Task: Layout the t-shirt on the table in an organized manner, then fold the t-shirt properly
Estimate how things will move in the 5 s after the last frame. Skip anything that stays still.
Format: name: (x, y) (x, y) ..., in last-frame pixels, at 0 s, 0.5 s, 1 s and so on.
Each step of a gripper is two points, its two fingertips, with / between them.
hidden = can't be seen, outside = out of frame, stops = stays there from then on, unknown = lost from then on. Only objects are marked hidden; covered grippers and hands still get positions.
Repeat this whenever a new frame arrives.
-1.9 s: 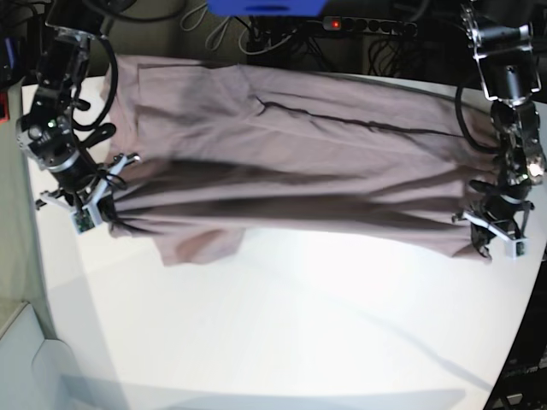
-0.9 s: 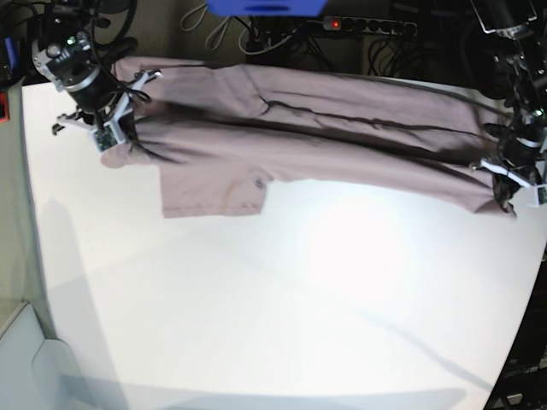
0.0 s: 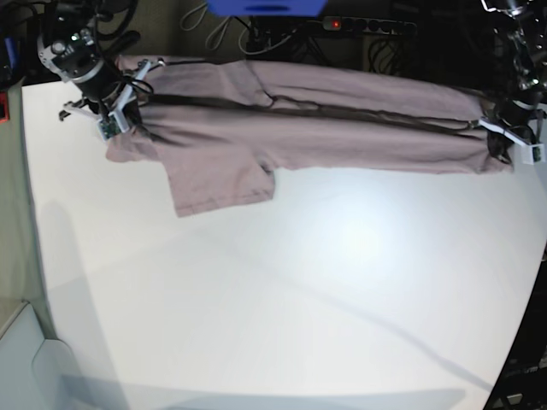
mauve t-shirt: (291, 123) (292, 122) (293, 122) (293, 121) (293, 121) (296, 119) (299, 116) (302, 115) stops
robot's left gripper: (490, 151)/(489, 151) (490, 150)/(471, 151) (498, 139)/(478, 141) (495, 137)/(476, 140) (495, 137)/(475, 140) (494, 138)/(475, 141) (495, 140)/(476, 143) (498, 137)/(474, 140) (534, 139)/(493, 147) (529, 124)/(493, 137) (503, 142)/(464, 148)
robot's right gripper: (138, 124)/(136, 125) (147, 89)/(123, 104) (107, 147)/(80, 157) (172, 210)/(145, 221) (199, 203)/(186, 207) (160, 193)/(158, 194) (136, 127)/(134, 128) (149, 121)/(147, 121) (153, 121)/(151, 122) stops

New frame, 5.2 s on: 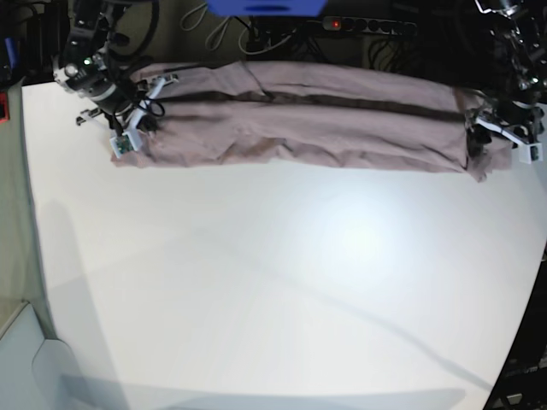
mauve t-shirt: (304, 117) (302, 117) (290, 118) (279, 118) (270, 118) (268, 118) (271, 116) (269, 116) (266, 117) stops
robot's left gripper: (497, 145)/(467, 149) (480, 150)/(476, 151) (418, 162)/(413, 161) (348, 154)/(343, 152) (320, 150)/(314, 148) (321, 141)/(316, 139) (331, 151)/(325, 148) (315, 138)/(310, 136) (292, 132)/(286, 129) (294, 138)/(273, 127) (272, 142)/(251, 128)
robot's right gripper: (154, 124)/(152, 124) (154, 125)/(152, 126) (153, 127)/(152, 127) (154, 127)/(152, 127) (160, 127)/(158, 128) (161, 127)/(160, 128) (161, 129)/(159, 130) stops

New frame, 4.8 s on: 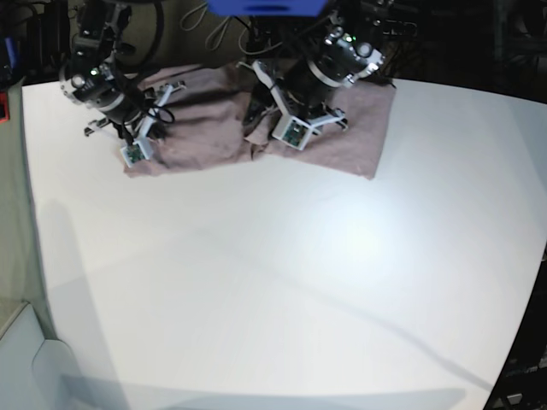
mauve t-shirt: (263, 118) (263, 118) (262, 121) (261, 123) (261, 124) (259, 128) (266, 157) (271, 163) stops
robot's left gripper: (267, 133)/(246, 120) (331, 160)/(294, 145) (376, 144)/(339, 136) (394, 151)/(356, 144) (386, 134)/(351, 130) (363, 134)/(358, 133) (383, 175)/(378, 176) (389, 179)/(384, 180) (393, 179)/(388, 180) stops
robot's right gripper: (161, 133)/(159, 134) (161, 134)/(159, 134) (166, 143)/(165, 143) (165, 148)/(163, 149) (166, 153)/(164, 154) (165, 155)/(164, 155) (153, 175)/(152, 175) (137, 175)/(108, 187) (153, 165)/(125, 172) (164, 171)/(132, 178) (176, 174)/(152, 177)

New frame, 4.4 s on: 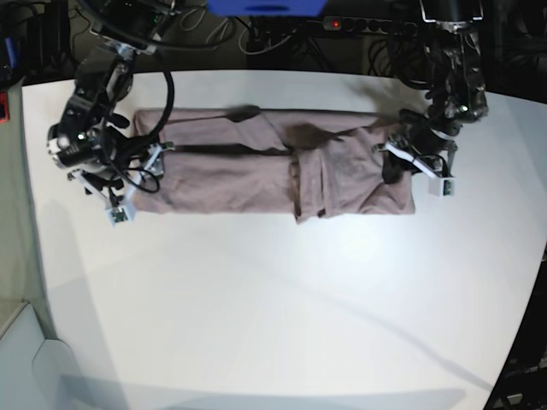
mauve t-shirt: (273, 163) (274, 165) (275, 167) (276, 168) (316, 175) (338, 176) (348, 172) (350, 171) (350, 171) (354, 170) (358, 169)
robot's left gripper: (393, 179)/(388, 180) (393, 179)/(388, 179) (394, 179)/(389, 179) (394, 180)/(389, 180) (397, 191)/(391, 191) (398, 192)/(392, 192) (405, 197)/(391, 196) (406, 198)/(392, 197) (401, 202)/(363, 185) (468, 181)/(431, 178) (516, 174)/(482, 176)
robot's right gripper: (158, 175)/(126, 182) (179, 169)/(149, 175) (174, 181)/(170, 181) (162, 194)/(158, 195) (247, 216)/(243, 218) (391, 196)/(388, 200) (394, 195)/(392, 199) (342, 219)/(339, 222) (344, 217)/(341, 220) (344, 217)/(341, 221) (374, 196)/(371, 200)

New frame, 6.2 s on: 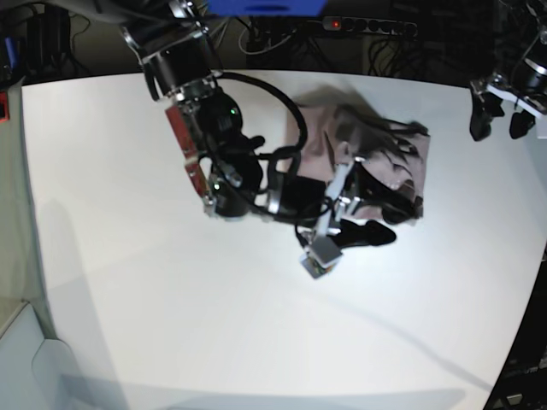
mauve t-shirt: (357, 164) (356, 163) (357, 161) (358, 158) (358, 158) (357, 160) (360, 170) (365, 181) (371, 187) (376, 202) (377, 200)
robot's left gripper: (510, 137)/(476, 137) (511, 140)/(476, 139) (511, 139)/(476, 139) (511, 139)/(476, 138) (466, 200)/(428, 193) (422, 196)/(387, 194) (396, 205)/(384, 204) (402, 249)/(401, 249) (408, 247)/(406, 247) (406, 268)/(405, 268) (427, 260)/(413, 262)
robot's right gripper: (406, 212)/(389, 234) (355, 157)/(339, 175) (356, 150)/(340, 165) (400, 108)/(390, 133) (328, 117)/(314, 137) (266, 109)/(250, 124) (261, 110)/(245, 125) (259, 112)/(243, 126) (258, 123)/(241, 139) (261, 138)/(244, 154) (259, 137)/(242, 153)

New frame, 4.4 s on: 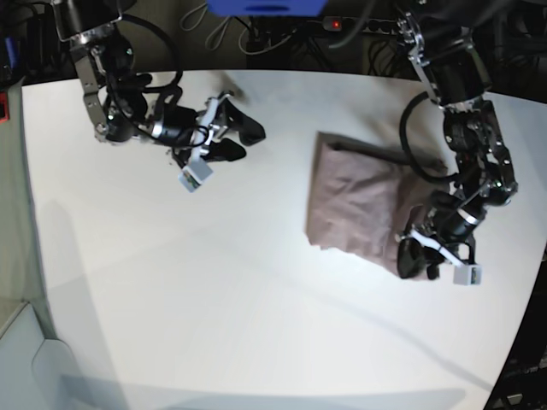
mauve t-shirt: (376, 202) (377, 200) (377, 200) (375, 200) (356, 204) (288, 204) (248, 189) (251, 196) (253, 204) stops
robot's left gripper: (404, 275)/(403, 275) (417, 259)/(411, 260) (458, 247)/(425, 258) (447, 212)/(412, 220) (383, 230)/(377, 229) (294, 238)/(291, 231) (238, 225)/(237, 217) (235, 234)/(236, 214) (237, 266)/(235, 245) (250, 308)/(243, 287) (419, 250)/(418, 249)
robot's right gripper: (261, 138)/(245, 154) (260, 137)/(243, 153) (255, 136)/(238, 152) (254, 137)/(237, 153) (213, 147)/(195, 159) (136, 147)/(117, 152) (128, 144)/(108, 150) (129, 143)/(109, 150) (131, 143)/(110, 149) (130, 154)/(110, 161) (184, 213)/(183, 214)

